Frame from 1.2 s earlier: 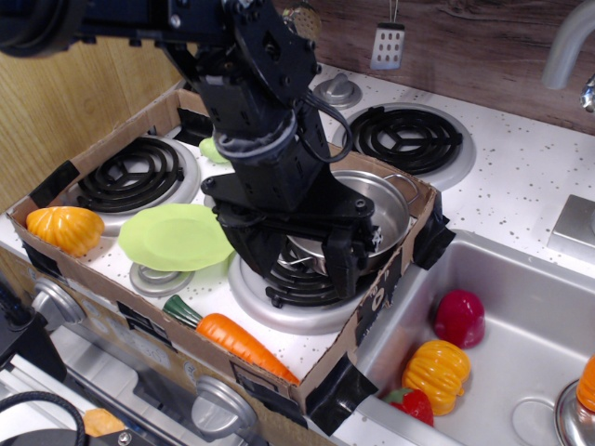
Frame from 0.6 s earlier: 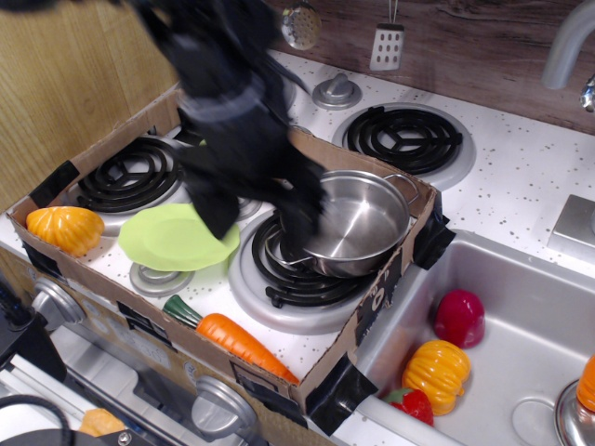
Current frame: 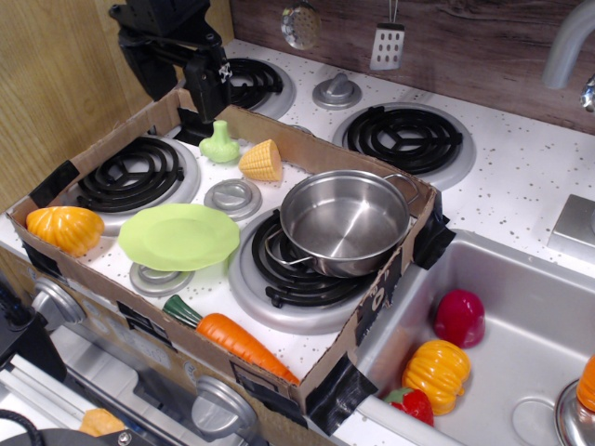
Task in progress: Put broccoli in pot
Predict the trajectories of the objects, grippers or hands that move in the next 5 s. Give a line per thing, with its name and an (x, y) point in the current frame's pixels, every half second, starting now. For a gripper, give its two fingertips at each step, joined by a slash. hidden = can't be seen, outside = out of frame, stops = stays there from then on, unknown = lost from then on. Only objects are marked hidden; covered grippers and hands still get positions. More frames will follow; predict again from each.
light green toy broccoli: (219, 144) (219, 144) (219, 144) (219, 144) (218, 144) (223, 145) (222, 108) (232, 79) (273, 115) (326, 173) (335, 208)
black robot gripper: (158, 99)/(210, 121) (184, 100)/(227, 121) (196, 119)/(233, 138) (194, 122)/(228, 141) (197, 135)/(233, 155) (206, 143)/(231, 158) (208, 104)/(222, 113) (215, 73)/(235, 82) (251, 110)/(277, 116) (302, 166)/(331, 172) (299, 162)/(354, 174)

